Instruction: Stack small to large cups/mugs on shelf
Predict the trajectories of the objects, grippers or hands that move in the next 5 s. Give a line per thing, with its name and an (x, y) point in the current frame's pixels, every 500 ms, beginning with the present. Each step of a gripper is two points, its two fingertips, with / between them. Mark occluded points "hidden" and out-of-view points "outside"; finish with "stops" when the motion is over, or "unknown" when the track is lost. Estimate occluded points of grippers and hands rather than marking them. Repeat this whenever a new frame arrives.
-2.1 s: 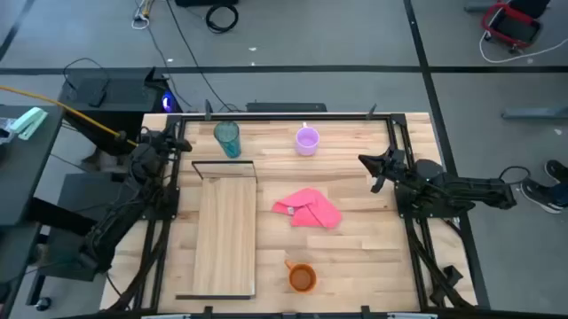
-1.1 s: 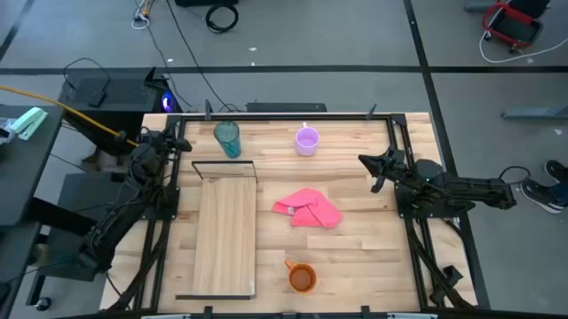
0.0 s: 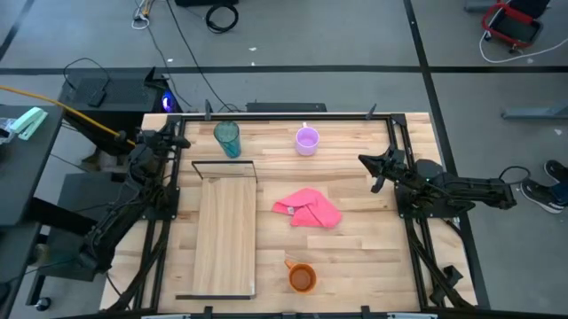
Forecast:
robot's left gripper: (171, 121)/(172, 121) (171, 120)/(171, 120) (160, 109)/(160, 109) (145, 106)/(145, 106) (139, 106)/(138, 106) (161, 75)/(162, 76) (185, 95)/(187, 95) (211, 110)/(214, 111) (212, 122)/(218, 125) (211, 122)/(219, 125) (213, 130)/(221, 133)
robot's right gripper: (358, 157)/(358, 156) (358, 157)/(358, 156) (358, 157)/(358, 156) (358, 157)/(358, 156) (358, 156)/(359, 156) (358, 156)/(359, 156) (357, 159)/(357, 159) (355, 165)/(355, 165) stops

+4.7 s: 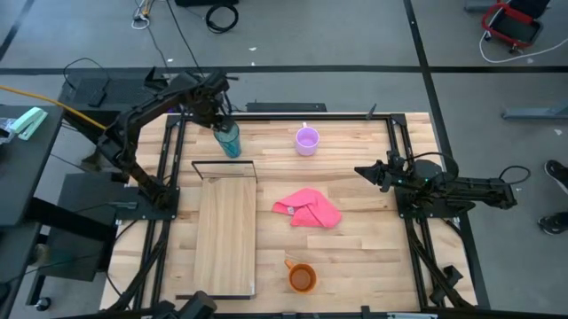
teal translucent tumbler: (228, 139) (228, 139) (227, 140) (231, 123) (236, 104) (240, 117) (242, 163) (222, 176) (216, 184) (218, 187) (220, 188)
robot's left gripper: (211, 128)/(219, 131) (213, 132)/(221, 134) (216, 132)/(219, 133) (220, 126)/(220, 126) (219, 85)/(219, 85) (224, 115)/(224, 115) (232, 152)/(232, 152) (210, 168)/(210, 169) (206, 176)/(206, 176) (213, 176)/(213, 177) (212, 179)/(213, 180)

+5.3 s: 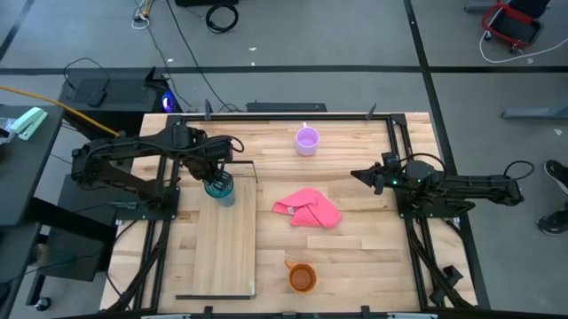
orange mug: (302, 277) (302, 277) (302, 277) (302, 277) (302, 277) (302, 277) (302, 277) (302, 277) (302, 277) (298, 277) (290, 275)
robot's left gripper: (211, 179)/(214, 181) (210, 175)/(215, 178) (219, 145)/(223, 148) (254, 142)/(256, 145) (277, 213)/(278, 218) (287, 269)/(287, 275) (295, 267)/(296, 271) (298, 258)/(299, 261) (292, 255)/(294, 259) (287, 253)/(289, 256) (283, 253)/(284, 255)
robot's right gripper: (350, 172)/(350, 172) (350, 173)/(350, 173) (350, 172)/(350, 172) (350, 172)/(350, 171) (349, 178)/(349, 177) (350, 183)/(350, 184) (371, 219)/(371, 219) (368, 251)/(368, 251) (333, 268)/(333, 267) (314, 281)/(314, 281) (304, 272)/(304, 272)

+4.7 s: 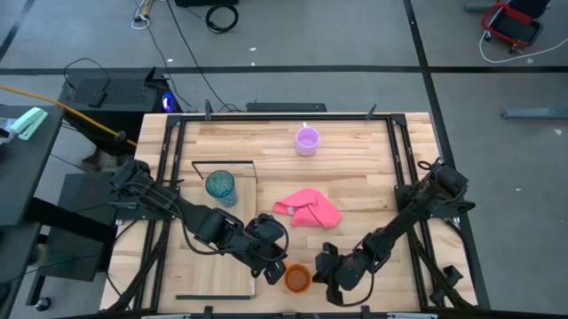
orange mug: (296, 277) (287, 274) (286, 274) (286, 274) (285, 273) (282, 272) (278, 270) stops
robot's left gripper: (286, 252)/(287, 255) (279, 254)/(280, 256) (275, 255)/(277, 258) (271, 253)/(273, 256) (270, 251)/(272, 254) (268, 249)/(270, 251) (261, 252)/(263, 254) (261, 257)/(265, 261) (267, 260)/(272, 265) stops
robot's right gripper: (311, 280)/(311, 280) (300, 269)/(300, 269) (327, 275)/(327, 274) (315, 285)/(315, 285) (303, 279)/(303, 279) (295, 269)/(295, 269) (299, 266)/(299, 265) (303, 263)/(303, 262) stops

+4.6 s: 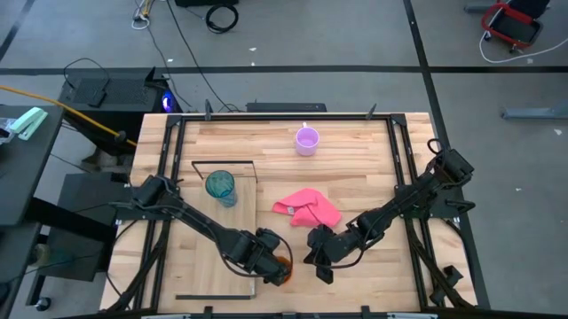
orange mug: (278, 269) (279, 266) (280, 263) (281, 261) (269, 251) (249, 244) (225, 239) (222, 240) (220, 239) (220, 239) (226, 236)
robot's left gripper: (267, 260)/(273, 265) (270, 260)/(271, 261) (277, 262)/(278, 262) (273, 247)/(273, 248) (258, 237)/(258, 237) (230, 238)/(230, 238) (213, 231)/(213, 231) (216, 232)/(216, 232) (212, 231)/(214, 233) (214, 228)/(216, 230) (223, 225)/(223, 225)
robot's right gripper: (305, 263)/(305, 261) (306, 262)/(306, 261) (309, 261)/(309, 260) (323, 258)/(324, 257) (330, 242)/(330, 240) (333, 245)/(333, 244) (330, 241)/(330, 240) (328, 236)/(328, 235) stops

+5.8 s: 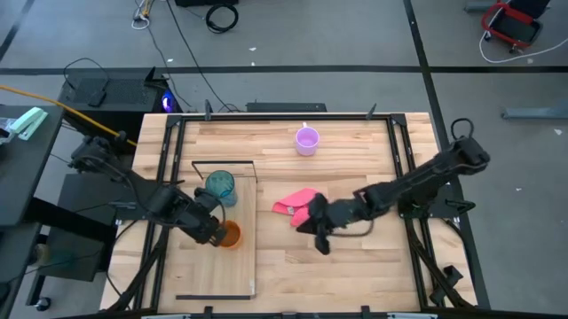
robot's left gripper: (216, 224)/(219, 227) (197, 241)/(201, 243) (199, 245)/(202, 247) (205, 241)/(208, 243) (208, 238)/(210, 239) (212, 231)/(214, 232) (212, 231)/(214, 232) (210, 226)/(212, 227) (210, 224)/(212, 224) (209, 223)/(211, 224) (219, 209)/(220, 209)
robot's right gripper: (296, 230)/(296, 229) (264, 225)/(264, 225) (247, 218)/(247, 218) (247, 222)/(247, 222) (245, 225)/(245, 225) (244, 230)/(244, 230) (246, 231)/(246, 231) (247, 231)/(247, 231) (240, 237)/(240, 237) (247, 234)/(247, 233) (264, 212)/(264, 211)

